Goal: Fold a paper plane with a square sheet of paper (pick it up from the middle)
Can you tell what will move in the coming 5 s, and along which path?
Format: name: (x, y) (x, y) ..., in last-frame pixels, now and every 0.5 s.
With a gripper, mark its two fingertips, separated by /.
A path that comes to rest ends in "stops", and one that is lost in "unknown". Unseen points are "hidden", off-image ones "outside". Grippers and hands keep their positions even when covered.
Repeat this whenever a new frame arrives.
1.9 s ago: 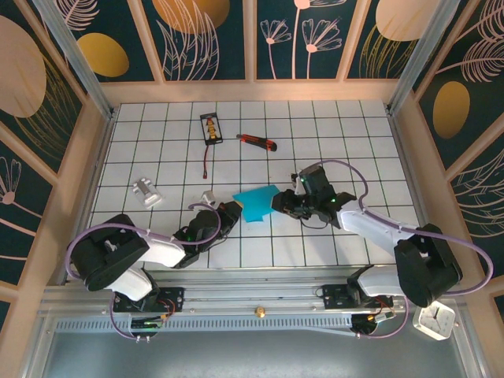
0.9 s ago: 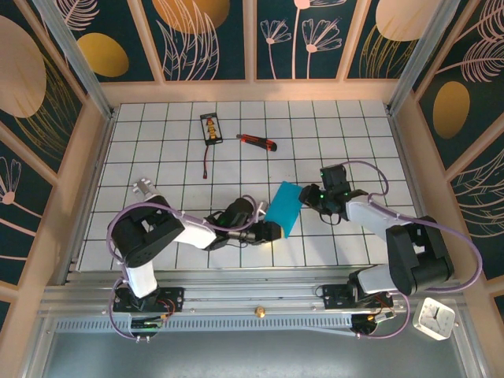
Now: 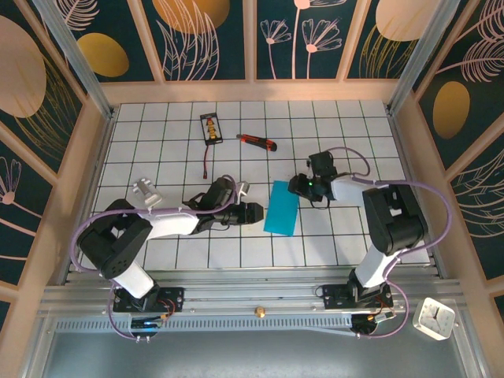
robot's left gripper: (252, 216)/(264, 214) (236, 210)/(248, 206) (228, 207)/(239, 203) (243, 207)/(250, 204) (260, 228)/(268, 225) (264, 229)/(272, 225) (266, 225)/(275, 222) (260, 223)/(270, 219) (267, 223)/(277, 220) (272, 223)/(281, 219) (261, 217)/(272, 213)
robot's right gripper: (291, 189)/(300, 192) (275, 184)/(287, 184) (264, 230)/(276, 224) (274, 221)/(286, 218) (296, 227)/(304, 228) (292, 228)/(297, 229) stops

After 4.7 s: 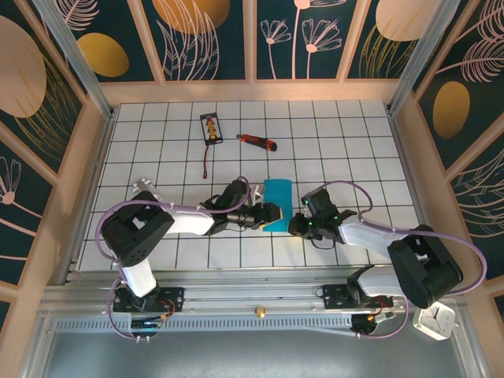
blue sheet of paper: (278, 206) (278, 206) (278, 205) (279, 205) (279, 205) (279, 205) (282, 203) (287, 200) (289, 198) stops
robot's left gripper: (273, 220)/(282, 216) (261, 219)/(273, 216) (266, 221)/(278, 218) (271, 223)/(282, 220) (265, 216)/(275, 213) (262, 227)/(273, 224) (272, 225)/(283, 222) (278, 221)/(288, 218) (279, 214)/(289, 212) (278, 212)/(288, 214) (283, 216)/(291, 218)
robot's right gripper: (290, 229)/(294, 230) (290, 229)/(294, 230) (290, 229)/(293, 230) (290, 229)/(294, 230) (290, 228)/(295, 229) (292, 222)/(297, 223) (293, 222)/(297, 223) (293, 222)/(297, 223) (293, 222)/(297, 222) (294, 222)/(298, 222) (299, 218)/(302, 219)

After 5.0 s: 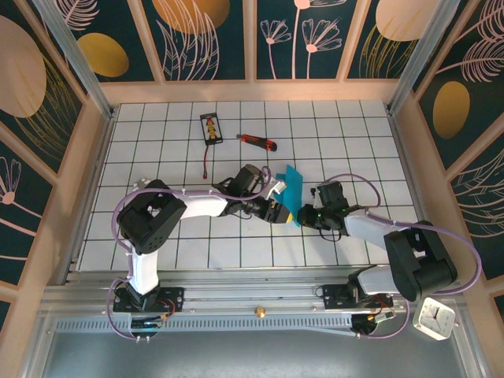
blue sheet of paper: (290, 195) (294, 194) (295, 194) (298, 194) (298, 198) (290, 201) (287, 203) (288, 206) (286, 211) stops
robot's left gripper: (283, 216)/(291, 218) (286, 209)/(293, 211) (276, 194)/(286, 194) (282, 196)/(293, 196) (289, 203)/(299, 201) (288, 207)/(297, 202) (289, 201)/(297, 195) (290, 203)/(298, 198) (278, 198)/(286, 193) (264, 202)/(274, 197) (263, 203)/(273, 198)
robot's right gripper: (299, 218)/(302, 219) (304, 211)/(308, 212) (308, 196)/(313, 198) (308, 196)/(312, 198) (307, 196)/(310, 198) (298, 202)/(303, 205) (295, 205)/(300, 209) (296, 205)/(300, 208) (300, 206)/(307, 210) (293, 221)/(306, 224) (295, 231)/(306, 237)

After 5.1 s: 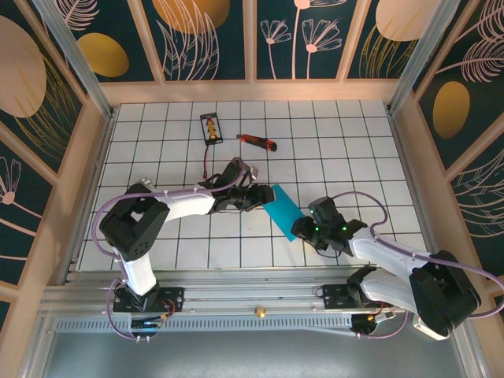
robot's left gripper: (263, 202)/(273, 198) (261, 207)/(271, 202) (259, 210)/(269, 206) (272, 197)/(280, 194) (271, 203)/(278, 201) (271, 203)/(278, 201) (271, 203)/(278, 201) (269, 199)/(279, 198) (267, 208)/(275, 222) (275, 216)/(278, 231) (279, 215)/(279, 223)
robot's right gripper: (294, 231)/(305, 237) (293, 225)/(299, 232) (297, 225)/(301, 230) (296, 229)/(302, 234) (295, 228)/(300, 233) (292, 222)/(297, 227) (293, 220)/(296, 223) stops

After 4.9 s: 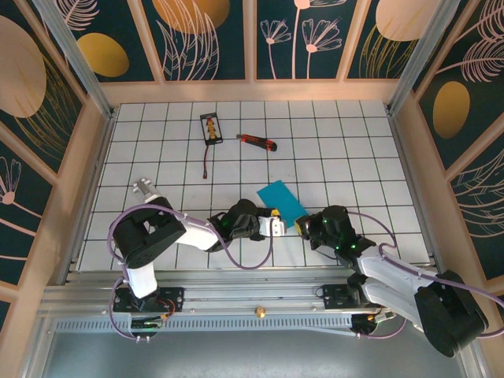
robot's left gripper: (278, 215)/(279, 225) (280, 220)/(280, 220) (279, 223)/(279, 224) (271, 219)/(271, 219) (270, 220)/(270, 221) (270, 220)/(270, 221) (270, 221)/(270, 222) (270, 221)/(270, 222) (256, 195)/(265, 212) (277, 196)/(280, 196) (278, 203)/(278, 203)
robot's right gripper: (296, 222)/(296, 223) (295, 222)/(296, 223) (300, 209)/(303, 216) (290, 216)/(298, 216) (276, 220)/(283, 216) (275, 225)/(281, 222) (275, 223)/(277, 222) (276, 224)/(276, 224) (275, 229)/(275, 229) stops

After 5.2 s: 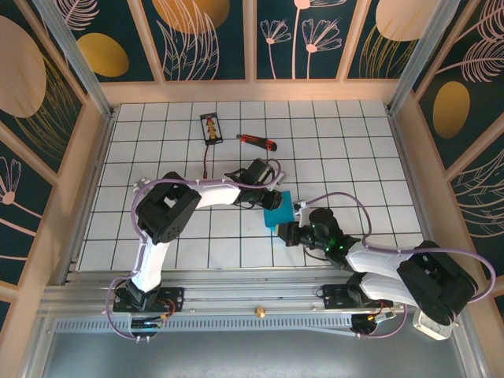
robot's left gripper: (278, 202)/(279, 203) (279, 201)/(280, 202) (280, 201)/(280, 201) (280, 201)/(281, 201) (280, 201)/(280, 201) (280, 201)/(280, 201) (280, 201)/(280, 201) (279, 200)/(282, 202) (269, 194)/(275, 197) (281, 225)/(281, 225) (288, 232)/(288, 232)
robot's right gripper: (276, 227)/(277, 227) (281, 220)/(281, 220) (287, 219)/(287, 219) stops

